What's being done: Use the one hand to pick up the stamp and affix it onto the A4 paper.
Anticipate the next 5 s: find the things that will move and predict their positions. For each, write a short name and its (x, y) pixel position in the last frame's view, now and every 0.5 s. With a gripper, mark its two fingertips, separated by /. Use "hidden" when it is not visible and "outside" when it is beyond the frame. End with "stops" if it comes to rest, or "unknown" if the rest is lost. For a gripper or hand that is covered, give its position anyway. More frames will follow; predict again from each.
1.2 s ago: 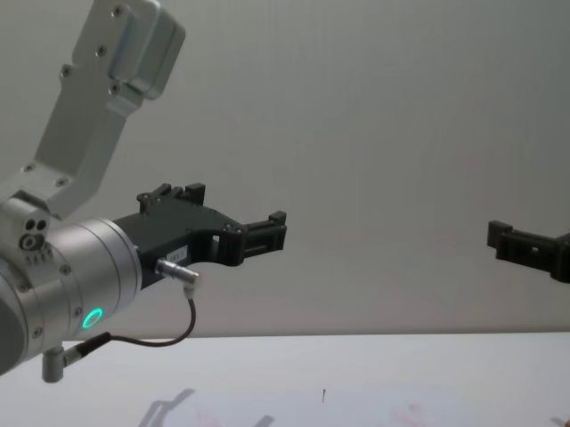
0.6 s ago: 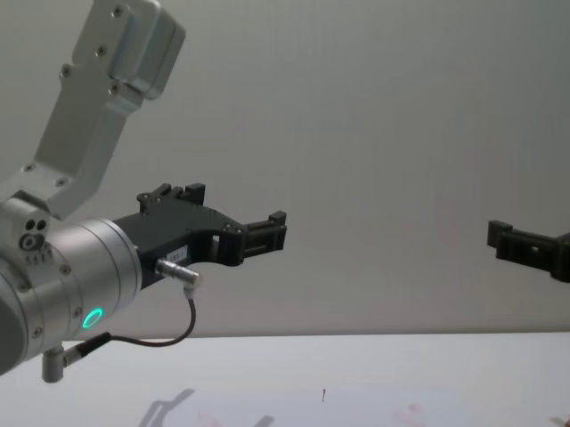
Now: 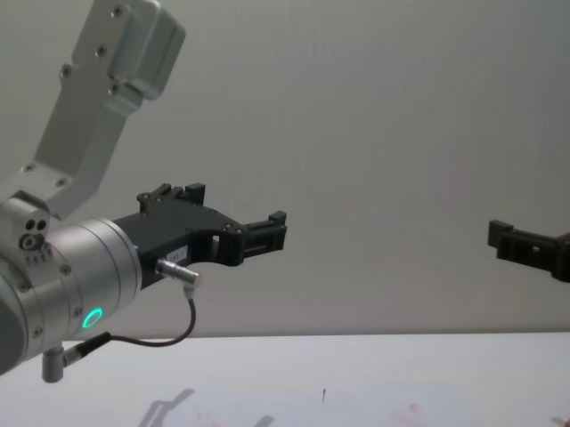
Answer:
wooden stamp: (568, 424) (568, 424) (568, 424) (568, 424) (568, 424) (568, 424) (568, 424) (565, 418) (543, 401) (466, 375) (445, 425)
right gripper: (494, 234)/(568, 209) (521, 288)/(568, 263) (548, 342)/(568, 317) outside outside outside outside outside (525, 404)/(545, 393) (444, 375)/(467, 365) (427, 425)/(450, 425)

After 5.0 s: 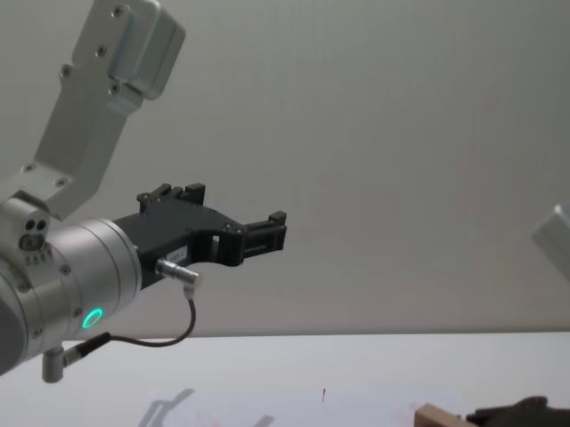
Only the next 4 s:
wooden stamp: (445, 425) (434, 409) (423, 392) (458, 320) (516, 337) (557, 375) (565, 402) (566, 420) (566, 423)
right gripper: (427, 425)/(450, 425) (416, 410)/(438, 405) (405, 393)/(427, 383) (438, 318)/(460, 309) (495, 334)/(516, 325) (541, 374)/(559, 364) (558, 404)/(568, 394) (560, 424)/(568, 414) outside

